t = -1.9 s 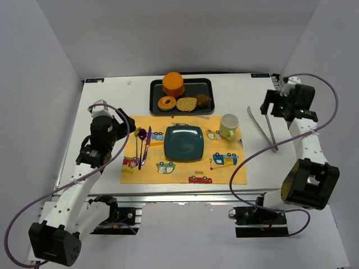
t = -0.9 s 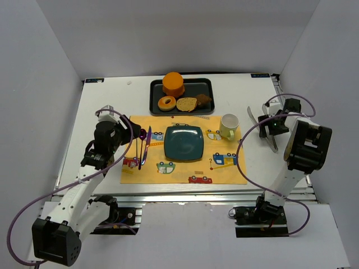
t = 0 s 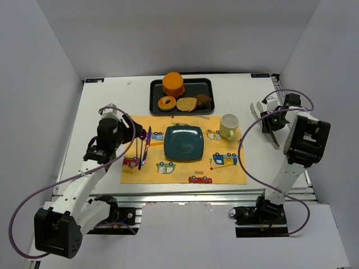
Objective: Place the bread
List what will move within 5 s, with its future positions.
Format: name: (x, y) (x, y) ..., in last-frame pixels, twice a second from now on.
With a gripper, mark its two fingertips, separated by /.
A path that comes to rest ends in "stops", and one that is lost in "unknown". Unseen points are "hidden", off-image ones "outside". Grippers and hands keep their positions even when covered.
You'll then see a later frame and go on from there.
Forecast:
metal tongs: (265, 124) (260, 108) (216, 93) (216, 97) (216, 100) (215, 104) (213, 105) (217, 98) (214, 121) (214, 137) (219, 117)
slice of bread: (187, 104) (187, 104) (187, 104) (187, 104) (187, 104) (186, 104) (186, 103) (190, 95) (183, 121) (179, 141) (182, 143)
robot's right gripper: (264, 132)/(270, 130) (259, 115)/(261, 114) (217, 98)/(220, 96) (216, 100)/(219, 99) (215, 103)/(219, 103) (212, 108)/(217, 108) (211, 108)/(213, 108) (216, 102)/(217, 102) (215, 122)/(216, 123) (214, 143)/(217, 142) (216, 127)/(220, 126)

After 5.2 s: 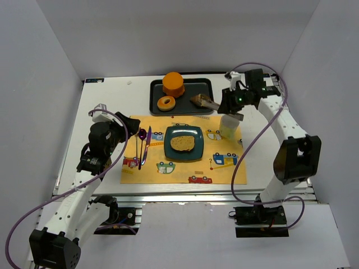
metal tongs: (221, 109) (227, 101) (227, 105) (226, 105) (225, 113) (220, 133) (221, 132) (222, 132) (222, 124) (205, 109) (194, 109)
brown croissant: (200, 100) (200, 100) (200, 100) (198, 99) (190, 105) (181, 128) (183, 129) (185, 129) stops
robot's right gripper: (218, 112)/(222, 110) (226, 105)/(231, 105) (224, 108)/(229, 109) (225, 107)/(228, 108) (225, 118)/(227, 118) (221, 136)/(222, 136) (222, 135)/(224, 134) (222, 137)/(225, 136) (223, 129)/(227, 128) (203, 113)/(208, 112) (191, 112)/(197, 113)

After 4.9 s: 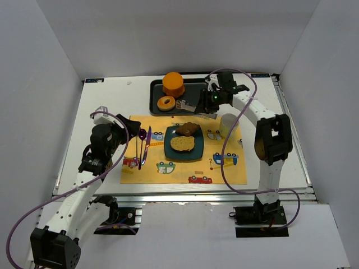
metal tongs: (196, 110) (188, 107) (186, 108) (189, 109) (196, 114) (209, 150) (210, 150) (212, 149) (220, 131) (248, 133) (263, 134)
golden bagel: (166, 103) (166, 103) (165, 103) (165, 103) (162, 105) (174, 148) stops
robot's left gripper: (129, 128)/(139, 122) (129, 130)/(140, 124) (130, 131)/(140, 125) (129, 130)/(140, 123) (129, 129)/(140, 123) (129, 132)/(139, 126) (127, 132)/(138, 126) (127, 133)/(137, 128) (130, 132)/(135, 129) (134, 131)/(137, 130) (132, 133)/(139, 130)
robot's right gripper: (194, 113)/(199, 113) (188, 109)/(193, 111) (186, 110)/(191, 113) (189, 111)/(190, 112) (197, 115)/(198, 115) (212, 153)/(212, 153) (212, 153)/(213, 152) (212, 152)/(216, 150) (220, 136)/(221, 136) (265, 130)/(266, 130) (256, 144)/(272, 143)

